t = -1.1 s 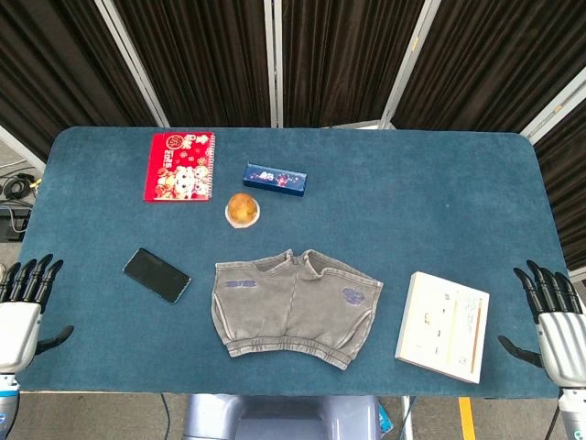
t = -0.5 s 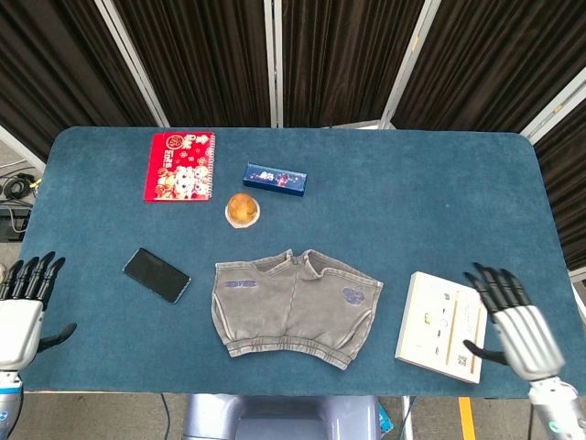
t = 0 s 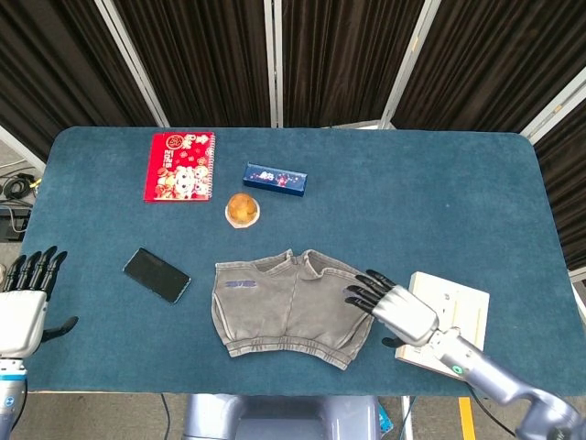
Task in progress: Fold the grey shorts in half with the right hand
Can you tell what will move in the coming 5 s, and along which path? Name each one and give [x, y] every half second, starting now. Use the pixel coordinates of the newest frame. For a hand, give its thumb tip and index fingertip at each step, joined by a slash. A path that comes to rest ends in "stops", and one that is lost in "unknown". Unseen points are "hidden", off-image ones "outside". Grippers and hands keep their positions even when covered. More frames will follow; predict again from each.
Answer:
grey shorts: [295, 307] [295, 307] [295, 307] [292, 305] [294, 304] [330, 304] [319, 306] [306, 306] [300, 305] [297, 303] [294, 303]
right robot hand: [383, 341]/[346, 300] [372, 343]/[332, 314] [360, 332]/[327, 312] [343, 320]/[328, 313] [348, 320]/[334, 313] [385, 319]/[373, 312] [354, 321]/[342, 317] [314, 323]/[303, 322] [286, 324]/[275, 322] [267, 324]/[256, 323] [260, 330]/[245, 331]

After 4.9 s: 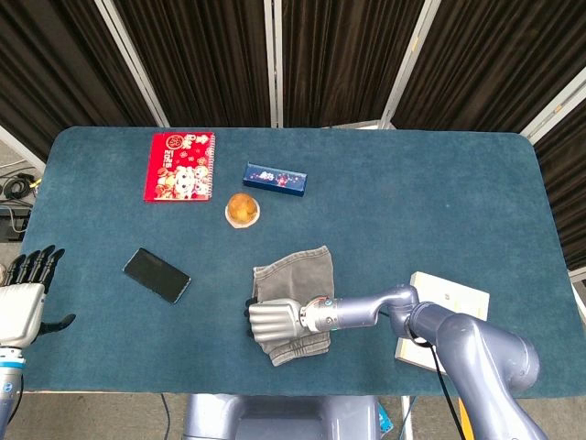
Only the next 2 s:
left robot hand: [74, 315]/[64, 249] [75, 315]/[64, 249] [74, 317]/[62, 251] [70, 320]/[56, 254] [67, 323]/[50, 257]
right robot hand: [260, 332]/[249, 334] [258, 321]/[229, 318] [314, 282]/[283, 257] [417, 281]/[399, 225] [469, 302]/[473, 238]

